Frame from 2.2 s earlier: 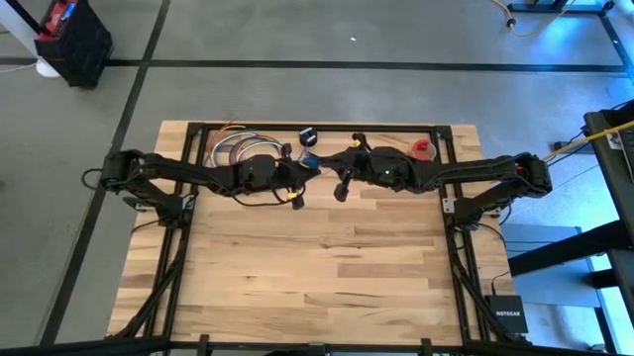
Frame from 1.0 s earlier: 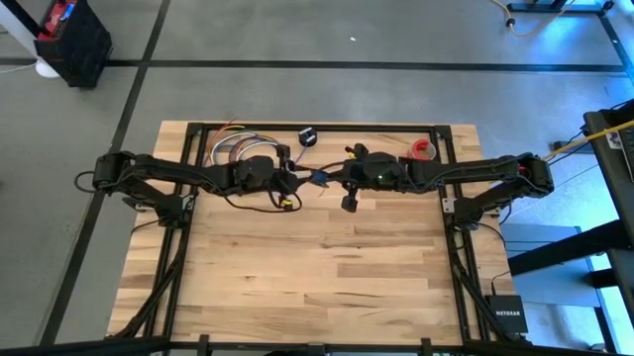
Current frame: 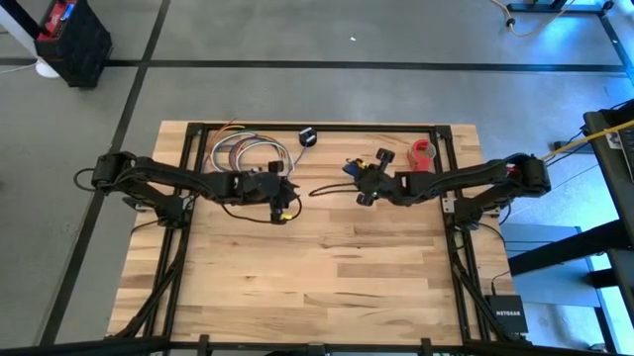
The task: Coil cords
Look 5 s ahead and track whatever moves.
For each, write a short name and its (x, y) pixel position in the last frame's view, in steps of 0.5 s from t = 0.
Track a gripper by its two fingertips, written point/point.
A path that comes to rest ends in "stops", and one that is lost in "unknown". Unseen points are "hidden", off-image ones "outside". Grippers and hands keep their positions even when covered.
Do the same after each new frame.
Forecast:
robot's left gripper: (300, 186)/(300, 193) (300, 189)/(301, 196) (300, 189)/(300, 196) (300, 189)/(301, 196) (300, 193)/(300, 200) (304, 196)/(305, 202) (315, 195)/(316, 201) (329, 190)/(329, 196) (326, 177)/(328, 182) stops
robot's right gripper: (360, 167)/(360, 166) (353, 173)/(353, 173) (352, 174)/(352, 173) (350, 179)/(351, 175) (350, 187)/(352, 178) (344, 179)/(347, 170) (343, 179)/(346, 170) (350, 169)/(354, 161) stops

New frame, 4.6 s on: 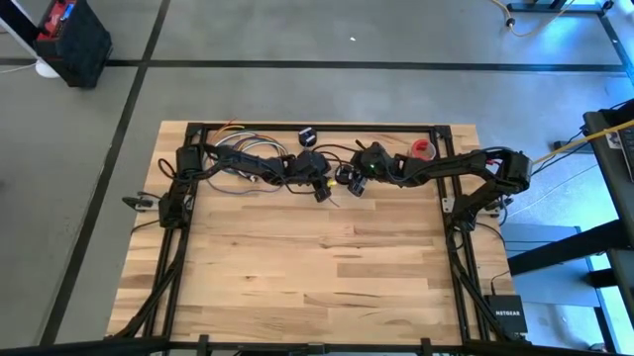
thin blue wire: (341, 180) (341, 179) (341, 179) (342, 179) (344, 181) (341, 188) (332, 201) (318, 214) (300, 226) (290, 237) (286, 238)
robot's left gripper: (328, 173)/(331, 178) (329, 178)/(331, 182) (329, 181)/(329, 181) (330, 184)/(330, 184) (327, 193)/(327, 193) (319, 210)/(319, 210) (297, 225)/(297, 225) (268, 242)/(268, 242) (227, 263)/(227, 263) (195, 280)/(195, 280) (214, 279)/(214, 288)
robot's right gripper: (348, 169)/(352, 162) (347, 168)/(352, 161) (347, 172)/(351, 165) (347, 173)/(351, 166) (356, 176)/(360, 169) (361, 182)/(365, 175) (359, 192)/(362, 185) (364, 195)/(367, 188) (376, 184)/(380, 177) stops

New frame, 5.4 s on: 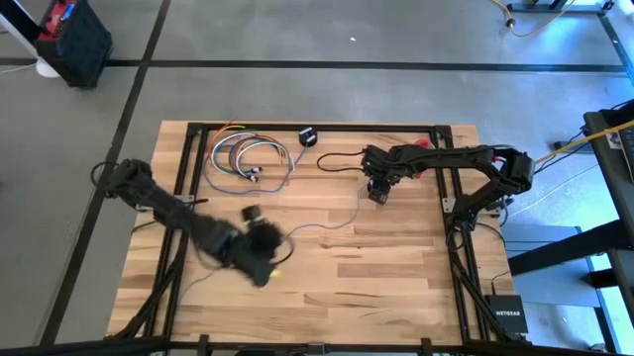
thin blue wire: (277, 242) (277, 242) (277, 242) (277, 243) (277, 243) (282, 243) (273, 245) (254, 250) (248, 251) stops
robot's left gripper: (273, 231)/(276, 242) (341, 191)/(346, 199) (358, 196)/(362, 203) (360, 198)/(364, 205) (361, 202)/(362, 203) (338, 220)/(338, 220) (288, 235)/(288, 235) (230, 242)/(230, 242) (205, 246)/(205, 246) (216, 248)/(220, 258) (286, 216)/(291, 227)

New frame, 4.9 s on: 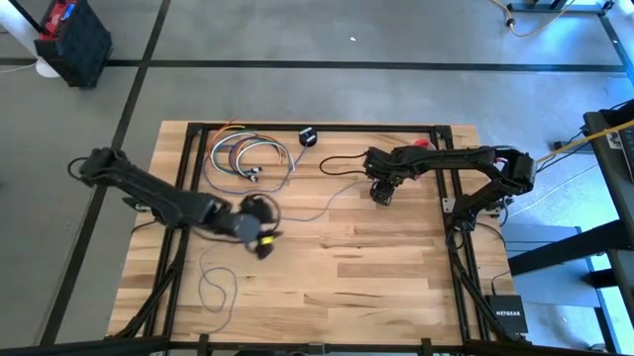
thin blue wire: (248, 251) (248, 251) (248, 251) (246, 251) (239, 251) (232, 252) stops
robot's left gripper: (274, 224)/(278, 236) (316, 196)/(321, 203) (330, 197)/(334, 203) (329, 201)/(329, 202) (276, 221)/(276, 221) (205, 252)/(205, 252) (203, 249)/(205, 253) (252, 240)/(256, 251) (283, 217)/(284, 226) (283, 222)/(284, 228) (267, 234)/(267, 234)

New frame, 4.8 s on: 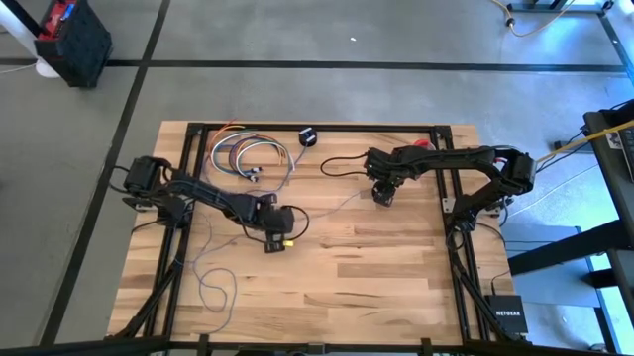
thin blue wire: (234, 251) (231, 254) (227, 256) (225, 257) (224, 256) (224, 256) (224, 256) (224, 256) (223, 256) (221, 257) (216, 256)
robot's left gripper: (282, 224)/(282, 225) (230, 251)/(230, 251) (185, 275)/(185, 275) (212, 268)/(213, 271) (256, 242)/(260, 254) (323, 205)/(325, 218) (327, 203)/(329, 213) (328, 204)/(329, 212) (327, 209)/(327, 210) (281, 230)/(281, 230) (206, 252)/(206, 252)

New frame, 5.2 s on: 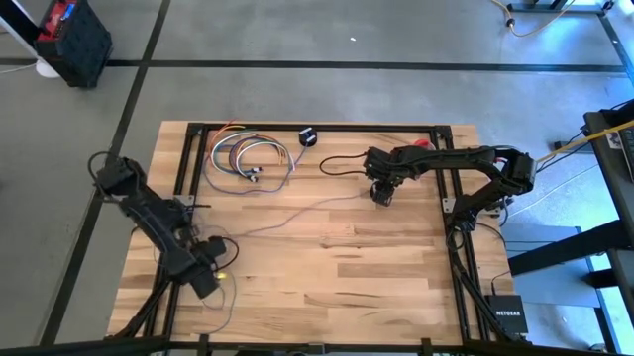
robot's left gripper: (207, 252)/(207, 253) (227, 250)/(229, 260) (300, 215)/(302, 226) (316, 194)/(320, 204) (319, 191)/(322, 199) (320, 194)/(320, 195) (295, 220)/(295, 221) (234, 244)/(234, 244) (222, 245)/(222, 245) stops
robot's right gripper: (381, 187)/(385, 179) (381, 187)/(385, 180) (381, 188)/(385, 180) (379, 187)/(382, 179) (379, 187)/(382, 179) (379, 187)/(382, 179) (379, 187)/(382, 179) (380, 188)/(383, 180) (374, 194)/(376, 186) (343, 227)/(343, 218) (341, 239)/(341, 230)

